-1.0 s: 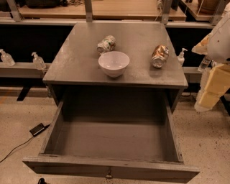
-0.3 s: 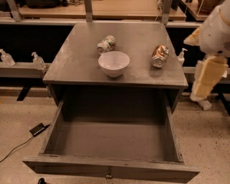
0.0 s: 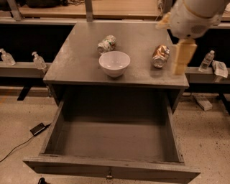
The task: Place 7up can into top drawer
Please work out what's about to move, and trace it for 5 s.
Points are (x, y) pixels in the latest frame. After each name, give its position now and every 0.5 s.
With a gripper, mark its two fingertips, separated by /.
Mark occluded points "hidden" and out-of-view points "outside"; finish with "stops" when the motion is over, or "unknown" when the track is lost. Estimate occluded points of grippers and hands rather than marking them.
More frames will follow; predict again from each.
white and green 7up can: (107, 45) (107, 45) (107, 45) (107, 45) (107, 45) (107, 45) (107, 45) (107, 45) (107, 45) (109, 42) (112, 38)
robot gripper: (156, 27)/(177, 74) (133, 12)/(155, 56) (132, 0)/(154, 47) (123, 6)/(151, 44) (115, 12)/(148, 41) (106, 21)/(143, 41) (96, 35)/(135, 46) (91, 36)/(129, 47) (94, 42)/(117, 49) (99, 38)/(118, 46) (104, 34)/(118, 43)

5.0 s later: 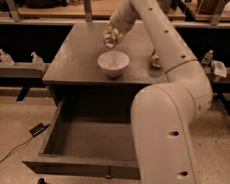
white and green 7up can: (112, 38) (116, 30) (111, 27) (104, 23) (96, 18) (93, 30) (105, 61) (110, 84) (116, 105) (126, 123) (131, 133)
robot gripper: (104, 34)/(118, 43) (108, 24)/(124, 36) (103, 19)/(120, 31) (95, 15)/(113, 27) (87, 11)/(106, 22) (85, 23)/(104, 35) (100, 55)/(114, 65) (107, 80)/(117, 87) (114, 101)/(124, 107) (124, 119)/(132, 125) (127, 128)/(136, 134)

